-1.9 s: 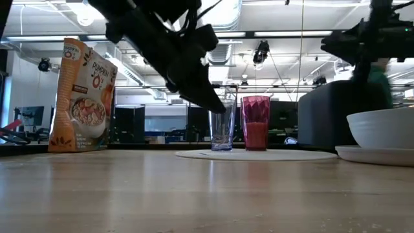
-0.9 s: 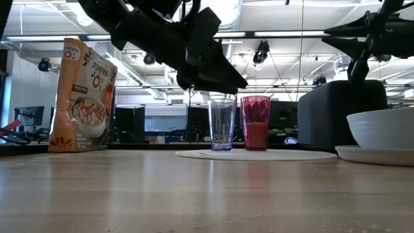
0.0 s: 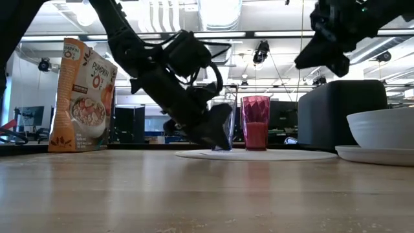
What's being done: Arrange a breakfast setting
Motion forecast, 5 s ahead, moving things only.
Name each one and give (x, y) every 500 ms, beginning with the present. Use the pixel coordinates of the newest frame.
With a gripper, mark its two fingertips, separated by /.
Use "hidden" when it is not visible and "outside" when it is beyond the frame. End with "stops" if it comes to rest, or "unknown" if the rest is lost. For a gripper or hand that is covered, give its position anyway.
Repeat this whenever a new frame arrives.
round white woven placemat: (256, 155) (254, 155) (251, 157) (234, 160) (215, 163) (195, 166) (182, 168) (174, 169) stops
clear glass: (222, 125) (221, 124) (217, 123) (207, 122) (196, 121) (184, 119) (178, 118) (173, 118) stops
wooden spoon: (229, 118) (228, 117) (225, 116) (216, 113) (205, 111) (195, 109) (189, 107) (184, 107) stops
pink faceted tumbler: (256, 123) (256, 123) (255, 121) (248, 119) (239, 117) (230, 115) (225, 114) stops
robot's left gripper: (215, 148)/(228, 149) (201, 159)/(214, 161) (189, 167)/(200, 171) (163, 166)/(172, 172) (122, 159)/(124, 166) (109, 159)/(109, 167) (93, 158)/(90, 168) (92, 157)/(90, 166) (105, 152)/(105, 161) (112, 152)/(112, 159) (113, 152)/(114, 159)
robot's right gripper: (296, 58)/(297, 61) (298, 75)/(300, 77) (297, 81)/(299, 83) (294, 86)/(295, 89) (285, 104)/(286, 106) (277, 110)/(279, 113) (278, 111)/(278, 113) (254, 52)/(253, 61) (259, 43)/(253, 46) (241, 73)/(236, 72) (238, 66)/(234, 66)

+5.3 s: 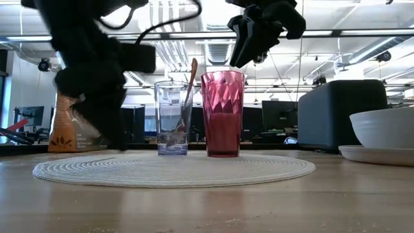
clear glass: (173, 118) (173, 118) (173, 118) (173, 118) (173, 118) (172, 118) (176, 112) (177, 106) (176, 114) (178, 124) (179, 126)
wooden spoon: (184, 107) (184, 107) (184, 107) (184, 107) (184, 106) (183, 106) (180, 99) (180, 95) (180, 104) (182, 115) (184, 118)
robot's left gripper: (125, 143)/(126, 149) (151, 87)/(148, 96) (160, 69)/(157, 79) (166, 69)/(160, 76) (173, 87)/(167, 90) (171, 95)/(168, 97) (169, 98)/(169, 98) (178, 86)/(178, 86) (174, 102)/(174, 102) (178, 111)/(178, 111) (182, 108)/(182, 108)
robot's right gripper: (239, 65)/(234, 64) (245, 68)/(241, 68) stops

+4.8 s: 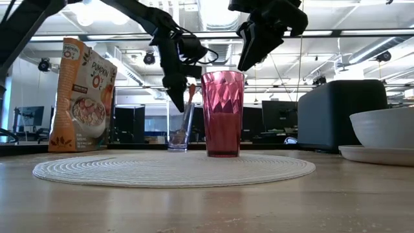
white bowl: (395, 130) (395, 130) (395, 130) (395, 130) (395, 130) (395, 130) (395, 130) (397, 130) (401, 129) (397, 128) (373, 112)
robot's left gripper: (181, 112)/(181, 112) (182, 104)/(182, 104) (175, 87)/(175, 85) (174, 48)/(172, 45) (140, 19)/(133, 13) (154, 52)/(151, 49) (162, 34)/(157, 26) outside outside (181, 2)/outside outside
robot's right gripper: (245, 68)/(242, 69) (245, 69)/(243, 69) (246, 69)/(243, 69) (254, 73)/(253, 74) (292, 88)/(291, 89) (330, 97)/(331, 98) (364, 95)/(367, 95) (398, 114)/(400, 111) (403, 118)/(405, 115) (409, 117)/(409, 117) (392, 93)/(392, 93)

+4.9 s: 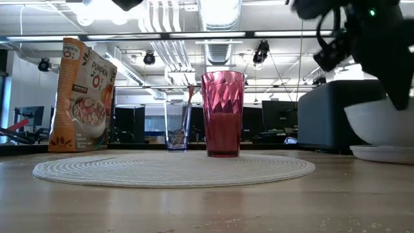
white bowl: (391, 122) (302, 75) (239, 65) (200, 62) (170, 49) (151, 64) (142, 88) (139, 101) (140, 100) (138, 103) (141, 107)
robot's right gripper: (407, 104)/(407, 104) (315, 33)/(315, 33) (284, 48)/(284, 48) (248, 65)/(248, 65) (214, 54)/(214, 54) (187, 75)/(187, 75) (179, 93)/(179, 93) (175, 109)/(175, 108) (169, 104)/(169, 104) (165, 103)/(165, 103) (163, 102)/(163, 102)

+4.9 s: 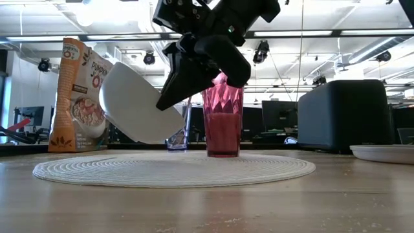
white bowl: (140, 106) (147, 115) (147, 123) (136, 128) (130, 131) (127, 133) stops
pale pink plate: (398, 154) (398, 154) (398, 154) (398, 154) (398, 154) (398, 154) (398, 154) (398, 154) (398, 154) (387, 153) (363, 142)
robot's right gripper: (165, 103)/(165, 103) (162, 110)/(162, 110) (171, 115)/(171, 115) (171, 115)/(170, 114) (169, 84)/(168, 84) (222, 66)/(222, 70) (329, 100)/(330, 99) (391, 139)/(390, 135) (400, 164)/(398, 160) (395, 166)/(394, 165) (383, 145)/(382, 144)

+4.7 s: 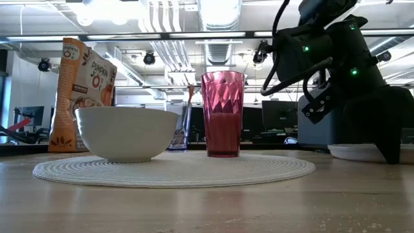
pale pink plate: (381, 153) (350, 135) (320, 118) (286, 106) (251, 98) (241, 103) (238, 112) (235, 119) (237, 125) (239, 157) (239, 157)
robot's right gripper: (396, 165)/(396, 164) (369, 127)/(369, 127) (361, 97)/(361, 97) (344, 76)/(344, 76) (323, 80)/(323, 80) (314, 107)/(314, 107) (301, 112)/(301, 112) (300, 113)/(300, 113) (301, 114)/(300, 114) (305, 113)/(294, 114) (281, 83)/(277, 86)

